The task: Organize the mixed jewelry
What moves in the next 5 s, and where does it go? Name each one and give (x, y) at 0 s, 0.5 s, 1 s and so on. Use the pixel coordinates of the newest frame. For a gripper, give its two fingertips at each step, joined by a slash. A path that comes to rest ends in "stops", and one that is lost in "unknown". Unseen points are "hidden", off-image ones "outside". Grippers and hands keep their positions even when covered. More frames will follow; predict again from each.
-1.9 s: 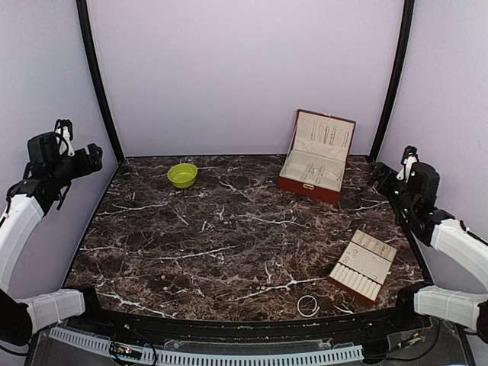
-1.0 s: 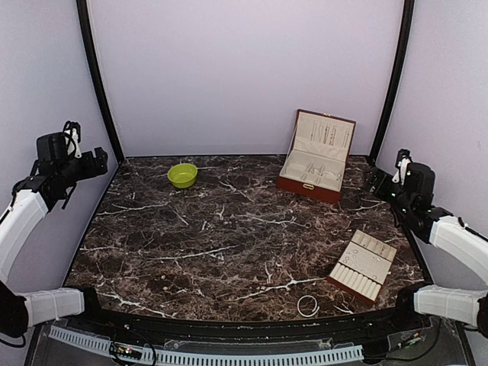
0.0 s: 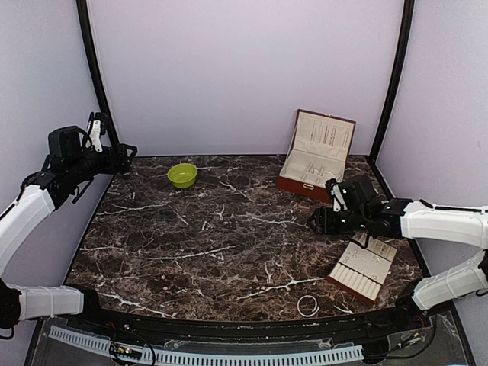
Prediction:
silver bangle bracelet: (307, 306) (307, 306) (307, 306) (307, 306) (307, 306) (305, 303) (300, 294) (294, 270) (277, 247) (273, 235) (272, 232)
robot's left gripper: (112, 150)/(136, 150) (111, 150)/(135, 150) (109, 151)/(134, 150) (108, 150)/(133, 150) (108, 150)/(133, 150) (107, 150)/(132, 149) (106, 150)/(132, 149) (127, 156)/(149, 155) (202, 199)/(223, 200) (240, 214)/(258, 214) (260, 222)/(270, 222)
robot's right gripper: (308, 221)/(326, 222) (297, 276)/(311, 272) (309, 299)/(319, 295) (311, 302)/(318, 299) (312, 300)/(317, 298) (311, 296)/(311, 296) (307, 287)/(307, 287) (301, 263)/(301, 263) (284, 240)/(284, 240) (280, 228)/(280, 228) (279, 224)/(280, 224)

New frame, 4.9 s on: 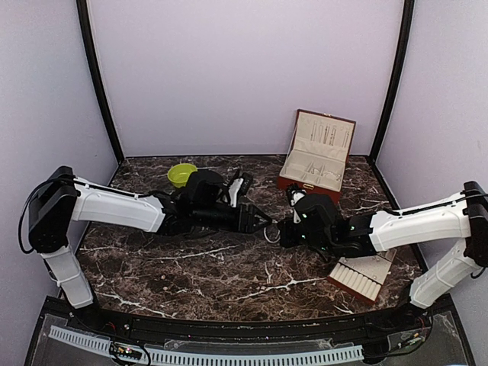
silver bangle bracelet: (272, 233) (272, 231) (272, 231) (264, 224) (255, 215) (254, 214) (260, 209) (265, 203) (284, 191) (313, 172) (312, 158)
robot's left gripper: (258, 221)/(270, 221) (266, 227)/(272, 227) (270, 228)/(271, 228) (269, 226)/(269, 226) (252, 204)/(252, 204) (253, 210)/(253, 211) (252, 216)/(252, 216) (252, 214)/(252, 215) (224, 171)/(230, 183) (161, 151)/(175, 151) (138, 149)/(157, 149)
robot's right gripper: (279, 224)/(280, 224) (280, 224)/(280, 224) (280, 223)/(280, 223) (273, 221)/(292, 218) (282, 204)/(305, 203) (267, 217)/(278, 213) (259, 216)/(262, 215) (260, 214)/(260, 213) (293, 189)/(293, 189) (331, 172)/(331, 172) (316, 151)/(316, 151)

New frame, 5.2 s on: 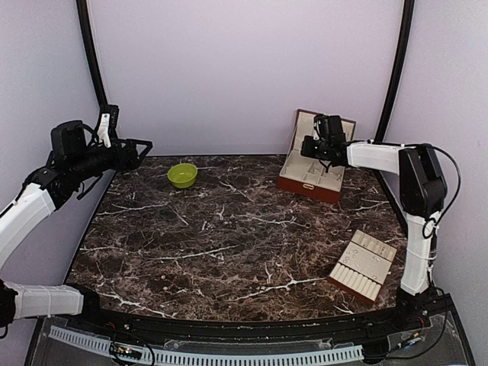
silver bangle bracelet: (302, 154) (297, 162) (297, 168) stops
robot's left gripper: (130, 143)/(151, 144) (128, 143)/(149, 144) (129, 143)/(150, 145) (129, 143)/(150, 145) (128, 143)/(149, 145) (121, 148)/(143, 148) stops
robot's right gripper: (306, 146)/(307, 146) (301, 154)/(302, 154) (300, 162)/(300, 162) (297, 164)/(303, 166) (300, 161)/(312, 163) (319, 163)/(333, 165) (348, 211)/(361, 217) (349, 227)/(358, 232) (352, 232)/(357, 235) (354, 234)/(355, 235) (349, 235)/(351, 236)

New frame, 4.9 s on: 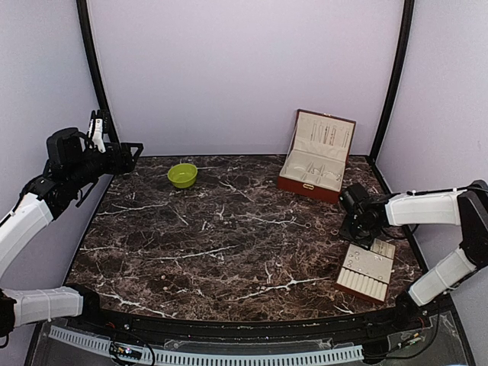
cream jewelry organizer tray: (367, 267) (343, 265) (317, 262) (295, 258) (282, 255) (281, 255) (281, 255) (281, 255) (281, 255) (276, 250) (281, 249)
robot's right gripper: (351, 235)/(352, 236) (333, 231)/(334, 232) (288, 234)/(290, 234) (254, 233)/(256, 233) (246, 236)/(252, 236) (240, 234)/(253, 234) (263, 208)/(280, 209) (290, 223)/(302, 223) (294, 225)/(303, 226) (296, 226)/(298, 226) (299, 226)/(301, 226)

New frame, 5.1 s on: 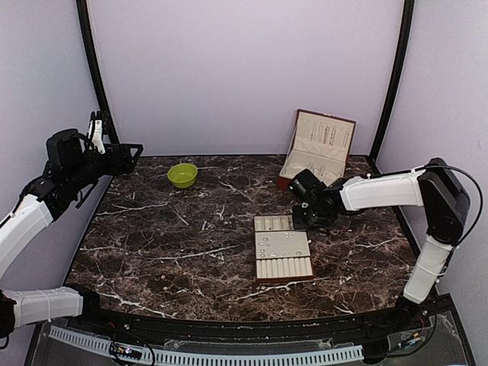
cream jewelry organizer tray: (283, 249) (269, 242) (250, 256) (252, 260) (261, 259) (265, 259) stops
robot's left gripper: (118, 147)/(141, 147) (118, 147)/(141, 147) (118, 147)/(142, 147) (118, 147)/(141, 147) (118, 147)/(142, 147) (119, 147)/(142, 148) (119, 148)/(143, 148) (119, 148)/(142, 148) (119, 149)/(142, 149) (119, 149)/(143, 149) (139, 154)/(163, 158)
robot's right gripper: (303, 223)/(304, 223) (289, 209)/(291, 209) (265, 230)/(266, 230) (272, 236)/(273, 236) (284, 234)/(286, 234) (286, 224)/(300, 223) (320, 214)/(332, 215) (321, 223)/(328, 223) (320, 222)/(325, 222) (322, 220)/(322, 220) (324, 215)/(324, 215)

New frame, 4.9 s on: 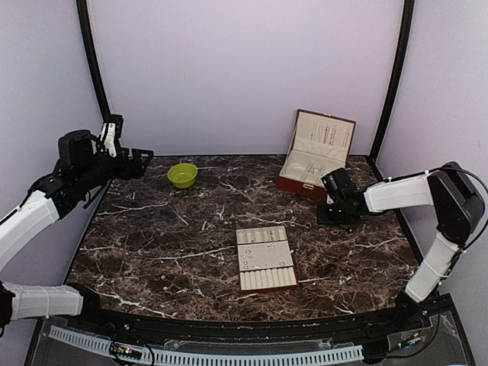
small metal ring: (319, 223) (319, 219) (293, 211) (276, 211) (273, 210) (273, 210) (273, 210) (263, 204) (254, 198) (258, 200) (258, 200)
robot's left gripper: (129, 151)/(153, 154) (174, 166)/(197, 171) (239, 197)/(258, 202) (257, 207)/(271, 208) (265, 210)/(272, 210) (270, 212)/(272, 212) (269, 210)/(269, 210) (254, 201)/(255, 201) (251, 198)/(252, 198) (255, 199)/(255, 200) (255, 201)/(255, 201)
robot's right gripper: (324, 217)/(324, 217) (321, 209)/(321, 209) (293, 209)/(294, 209) (277, 212)/(277, 212) (273, 211)/(273, 211) (273, 210)/(273, 210) (274, 211)/(282, 209) (275, 201)/(292, 199) (270, 204)/(281, 201) (265, 203)/(270, 201) (259, 201)/(262, 199)

